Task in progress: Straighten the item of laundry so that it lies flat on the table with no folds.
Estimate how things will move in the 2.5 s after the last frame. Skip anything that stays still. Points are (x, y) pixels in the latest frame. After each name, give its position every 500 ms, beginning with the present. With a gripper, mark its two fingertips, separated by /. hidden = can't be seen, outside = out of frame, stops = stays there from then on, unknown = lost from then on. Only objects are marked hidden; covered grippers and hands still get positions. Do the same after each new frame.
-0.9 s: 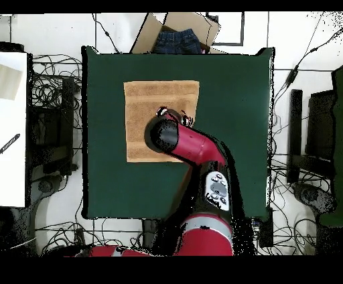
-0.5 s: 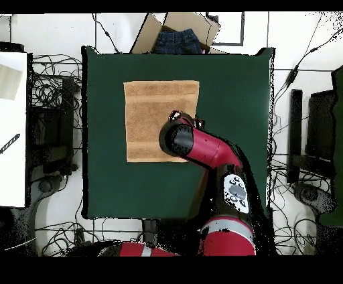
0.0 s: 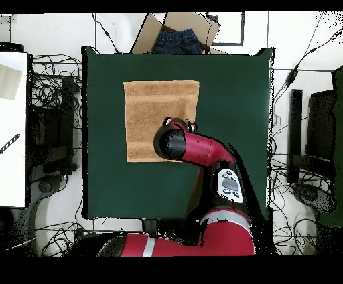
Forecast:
gripper: (174, 119)/(185, 122) (173, 122)/(183, 124) (175, 120)/(185, 121) (175, 120)/(185, 120) (177, 120)/(187, 120) (186, 123)/(197, 124)

